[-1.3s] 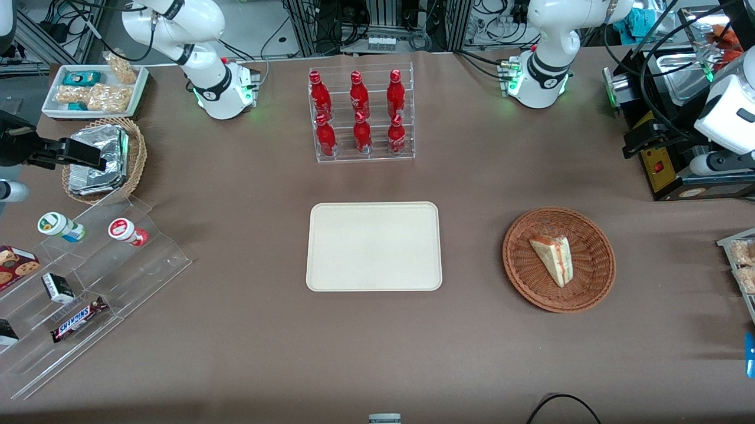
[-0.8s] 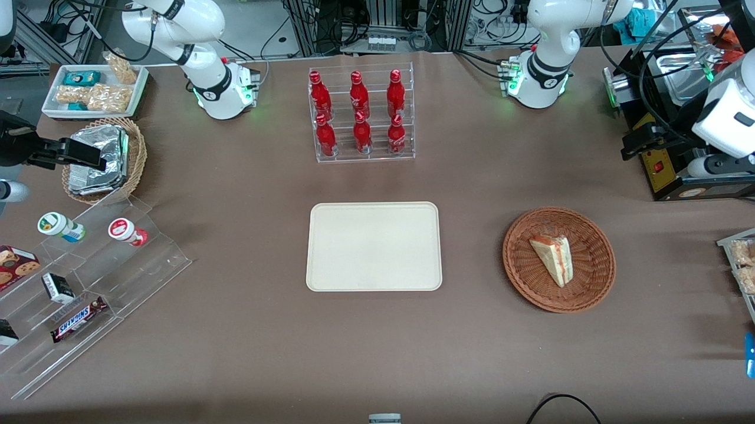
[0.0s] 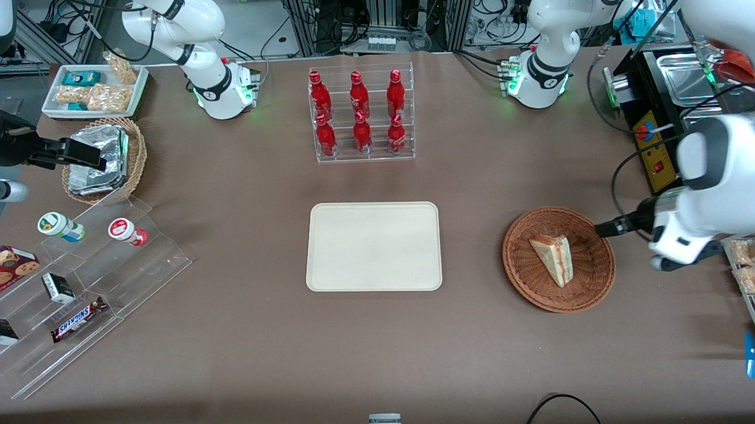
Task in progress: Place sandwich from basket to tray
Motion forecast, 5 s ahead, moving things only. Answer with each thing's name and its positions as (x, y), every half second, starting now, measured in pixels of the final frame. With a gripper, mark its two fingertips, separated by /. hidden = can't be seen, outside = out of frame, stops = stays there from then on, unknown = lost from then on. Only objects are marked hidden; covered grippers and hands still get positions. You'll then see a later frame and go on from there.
triangular sandwich: (554, 258) (554, 258) (554, 259) (554, 260) (553, 261) (551, 261) (550, 262) (526, 260) (467, 252) (408, 244) (387, 240)
gripper: (597, 229)/(630, 217) (559, 240)/(585, 225) (550, 245)/(576, 229) (551, 254)/(576, 238) (559, 257)/(582, 237) (546, 275)/(563, 252) (537, 274)/(551, 256) (548, 257)/(552, 253) (479, 236)/(484, 234) (397, 226)/(403, 225) (371, 222)/(380, 221)

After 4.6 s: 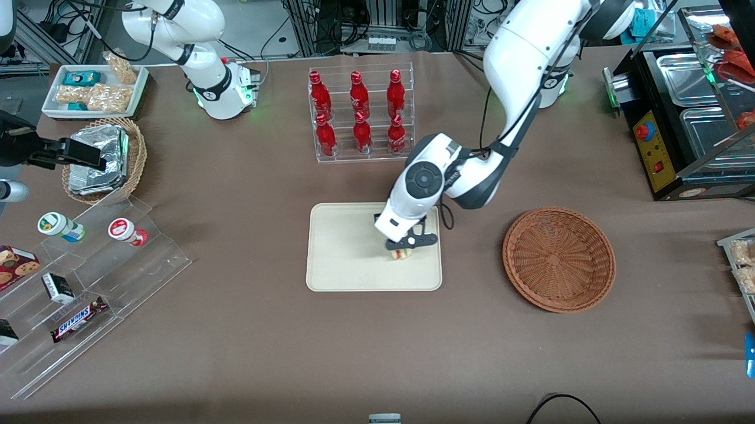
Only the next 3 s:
triangular sandwich: (400, 243) (385, 240) (377, 236) stops
gripper: (393, 226)/(398, 225) (369, 222)/(379, 221) (359, 225)/(383, 224) (363, 236)/(394, 233) (463, 222)/(501, 216) (568, 173)/(611, 171) (608, 158)/(658, 154)

